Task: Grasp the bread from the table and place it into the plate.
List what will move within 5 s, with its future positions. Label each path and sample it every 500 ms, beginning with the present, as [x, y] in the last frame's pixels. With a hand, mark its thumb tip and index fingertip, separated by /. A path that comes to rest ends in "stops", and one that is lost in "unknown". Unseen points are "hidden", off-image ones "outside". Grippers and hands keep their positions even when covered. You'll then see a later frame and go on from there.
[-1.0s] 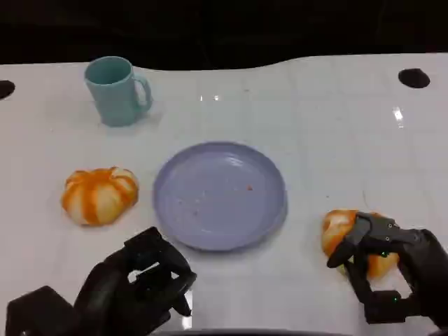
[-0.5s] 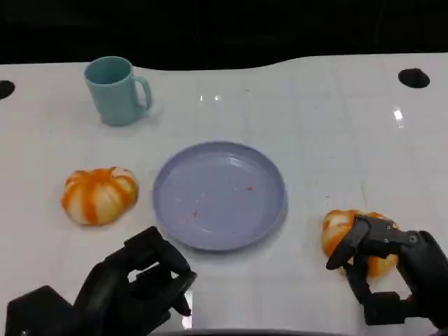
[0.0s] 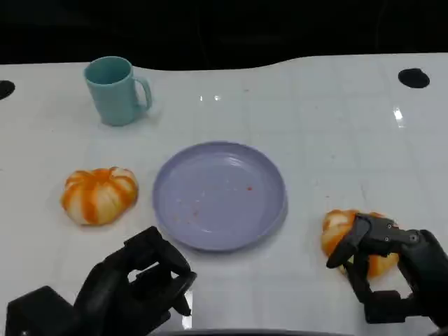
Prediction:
orange striped bread roll: [361, 244] [361, 244] [361, 244] [361, 244] [361, 244] [357, 239] [348, 229] [346, 215] [323, 188] [290, 171] [253, 172]
hand on the left: [194, 275]/[189, 272] [193, 276]/[189, 272] [196, 277]/[191, 273] [203, 278]/[199, 274] [207, 278]/[202, 275] [209, 279]/[204, 275] [210, 280]/[205, 276] [209, 281]/[205, 277] [210, 282]/[204, 278] stops
hand on the right: [346, 262]/[328, 265] [337, 270]/[310, 226] [373, 288]/[329, 213] [380, 284]/[331, 208] [374, 277]/[333, 213] [365, 265]/[332, 216] [352, 247]/[326, 210] [341, 238]/[327, 202] [320, 218]/[305, 177] [288, 204]/[274, 162] [252, 204]/[236, 160]

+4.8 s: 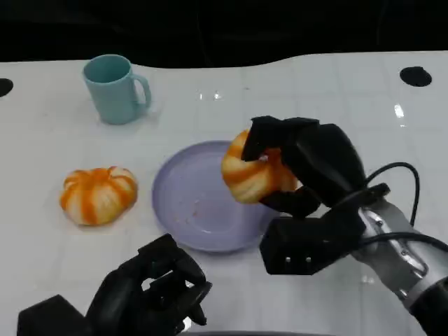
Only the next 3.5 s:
orange striped bread roll: [260, 167] [242, 180] [217, 197] [198, 209] stops
hand on the left: [210, 285]/[205, 281] [211, 286]/[205, 282] [211, 285]/[205, 282] [210, 285]/[205, 281] [209, 283]/[204, 280] [206, 282]/[201, 278] [201, 280]/[196, 276] [195, 279]/[190, 274]
hand on the right: [260, 200]/[244, 159] [240, 209]/[223, 162] [247, 215]/[230, 152] [262, 223]/[246, 158] [304, 237]/[285, 203] [334, 255]/[315, 243] [350, 272]/[334, 275] [346, 273]/[332, 278]

